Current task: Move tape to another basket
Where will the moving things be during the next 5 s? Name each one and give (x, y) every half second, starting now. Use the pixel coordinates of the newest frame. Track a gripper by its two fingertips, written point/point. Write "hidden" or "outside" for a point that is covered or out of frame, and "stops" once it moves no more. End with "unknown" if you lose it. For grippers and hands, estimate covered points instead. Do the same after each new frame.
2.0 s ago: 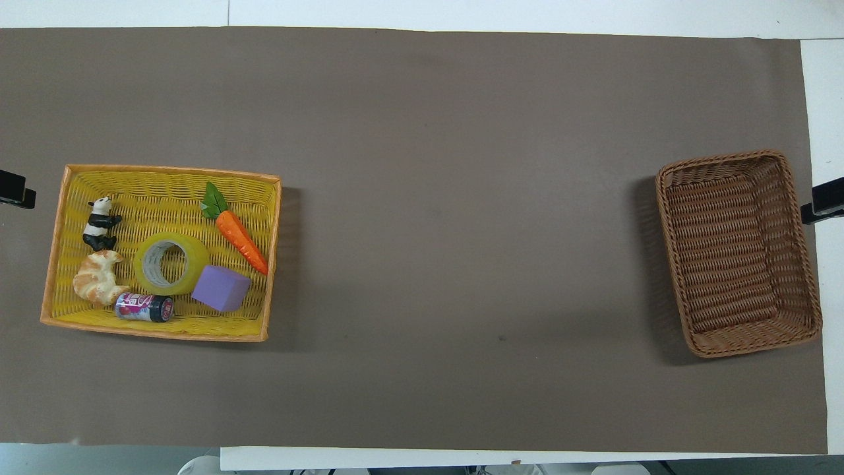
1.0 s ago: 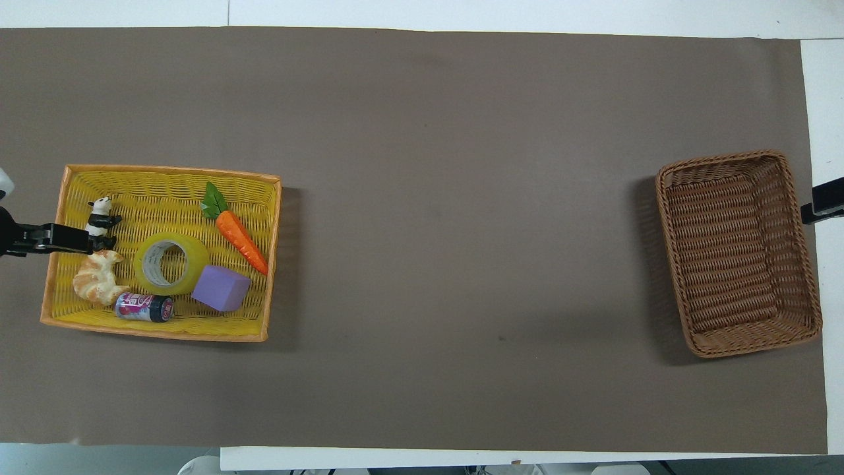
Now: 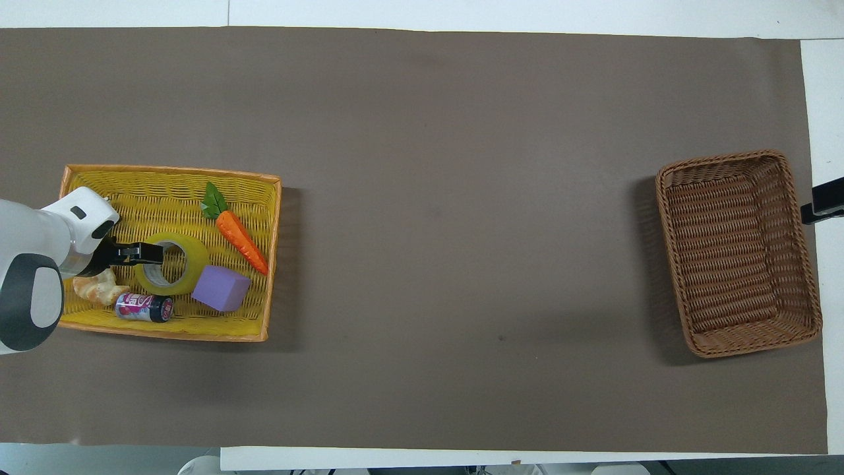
yellow tape roll: (171, 264) (171, 264) (170, 265) (168, 211) (327, 200) (409, 181) (467, 204) (474, 212) (480, 217) stops
robot's left gripper: (155, 257)/(106, 262) (158, 269)/(134, 271) (154, 266)/(142, 267) (143, 217)/(131, 220) (318, 210)/(308, 214) (405, 194)/(396, 201) (455, 215)/(445, 221) (460, 221)/(449, 227) (465, 227)/(454, 232) stops
robot's right gripper: outside/(807, 216) outside/(807, 216) outside/(807, 216) outside/(807, 216) outside/(794, 216) (746, 215)/(712, 217) (669, 203)/(644, 197) (659, 202)/(633, 196) (550, 192)/(510, 180) (535, 200)/(494, 192) (521, 208)/(479, 203)

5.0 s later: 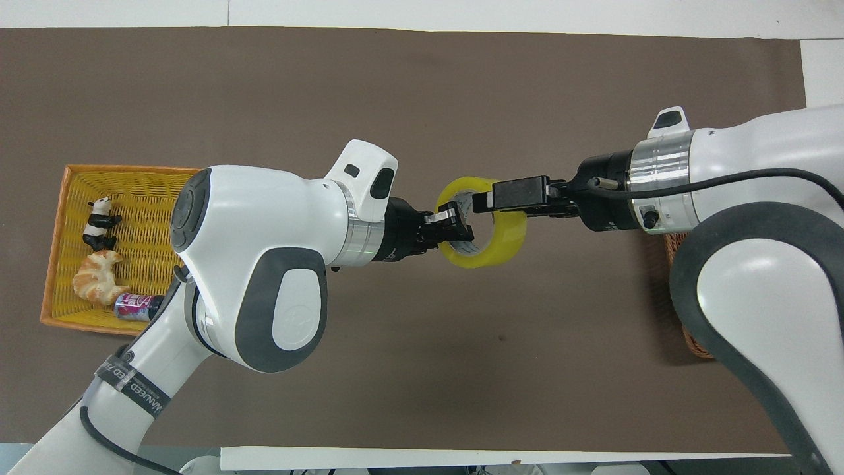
yellow tape roll: (481, 222) (480, 223) (486, 225) (517, 218) (673, 226) (759, 259) (741, 264) (728, 263) (729, 259) (737, 252) (740, 243)
robot's left gripper: (467, 230)/(455, 236) (465, 231)/(454, 236) (468, 233)/(457, 238) (436, 236)/(387, 256) (227, 234)/(171, 250) (68, 227)/(9, 241) (43, 222)/outside (43, 210)/outside (19, 191)/outside (21, 193)/outside (42, 203)/outside
robot's right gripper: (521, 208)/(479, 203) (514, 209)/(490, 208) (517, 211)/(494, 211) (541, 208)/(520, 207) (706, 209)/(695, 203) (800, 250)/(793, 252) (768, 250)/(764, 253) (749, 249)/(746, 253) (749, 247)/(745, 252) (767, 238)/(758, 248) (786, 218)/(772, 234)

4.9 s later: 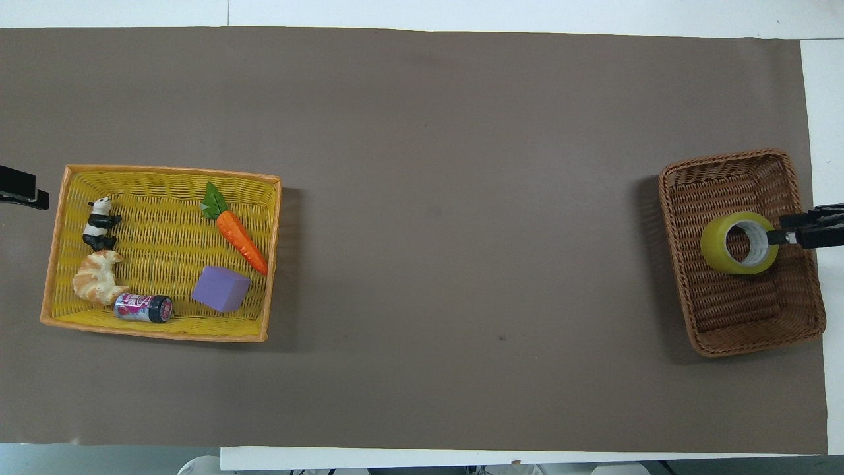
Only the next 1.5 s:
robot's left gripper: (39, 202)/outside (59, 211)/outside stops
robot's right gripper: (782, 221)/(769, 236) (805, 193)/(777, 213) (820, 209)/(762, 213) outside/(801, 226)

